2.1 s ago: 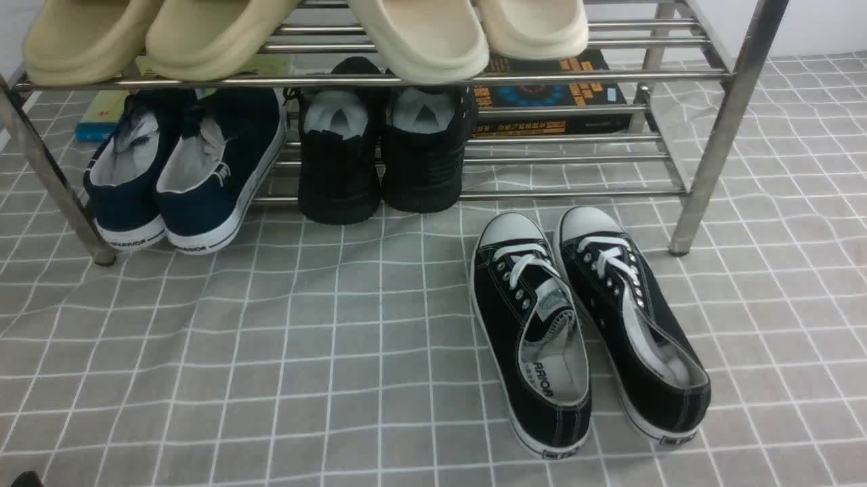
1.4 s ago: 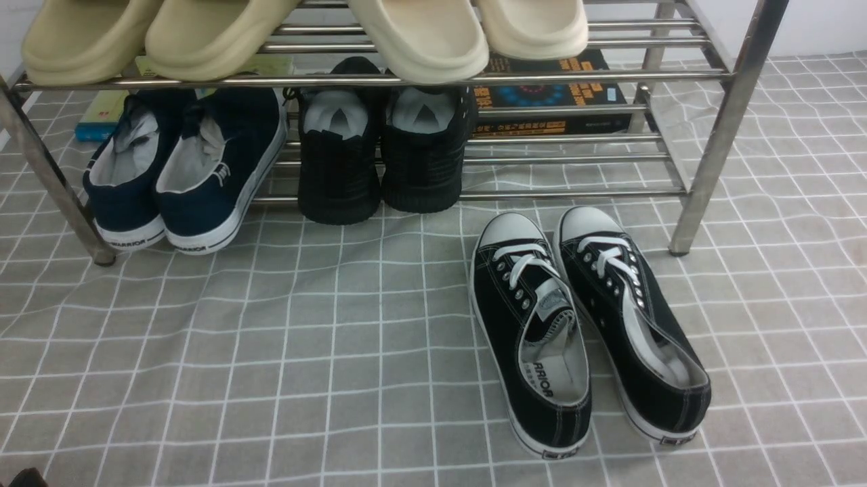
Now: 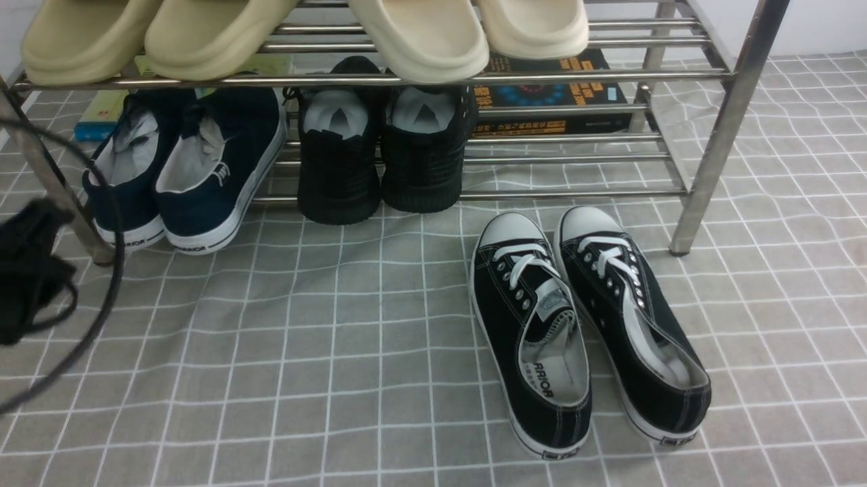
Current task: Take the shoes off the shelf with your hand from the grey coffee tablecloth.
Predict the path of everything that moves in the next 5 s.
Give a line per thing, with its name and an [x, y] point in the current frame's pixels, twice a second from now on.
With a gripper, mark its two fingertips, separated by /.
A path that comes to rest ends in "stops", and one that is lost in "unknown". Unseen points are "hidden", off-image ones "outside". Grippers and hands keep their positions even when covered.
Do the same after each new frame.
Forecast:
navy slip-on shoe: [134, 170] [133, 172] [131, 174] [113, 200] [72, 264] [52, 341] [48, 371] stops
navy slip-on shoe: [221, 168] [221, 168] [222, 168] [222, 168] [221, 170] [221, 170] [221, 170] [221, 170] [221, 171] [215, 174] [196, 198]
robot's left gripper: [50, 288]/[60, 275] [58, 223]/[91, 170] [91, 230]/[111, 181] [85, 245]/[88, 240] outside outside outside [40, 235]/[57, 225] [142, 181]/[164, 167] [143, 218]/[181, 193] [123, 247]/[127, 246]

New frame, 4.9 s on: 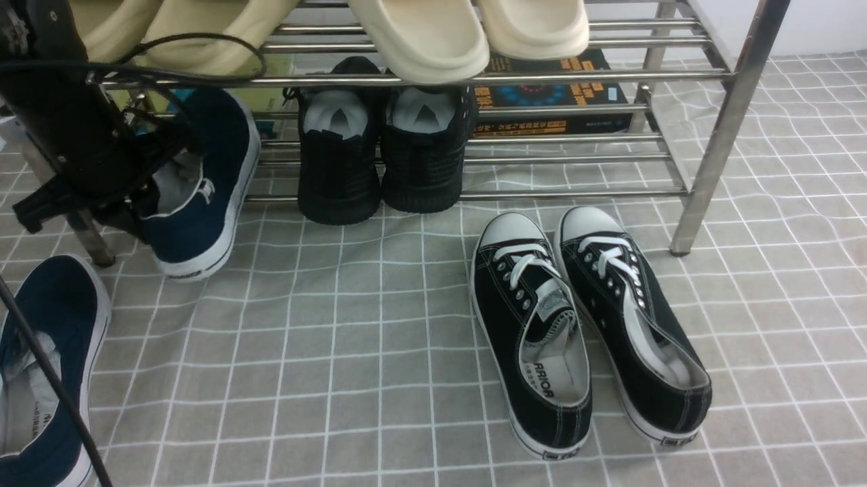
navy slip-on shoe: [199, 183] [182, 259] [165, 335] [158, 365] stops
robot's left gripper: [150, 234]/[153, 232] [68, 327]/[73, 325] [100, 405]/[104, 403] [91, 447]/[113, 433] [40, 426]/[70, 413] outside outside outside [14, 464]/[20, 464] outside outside

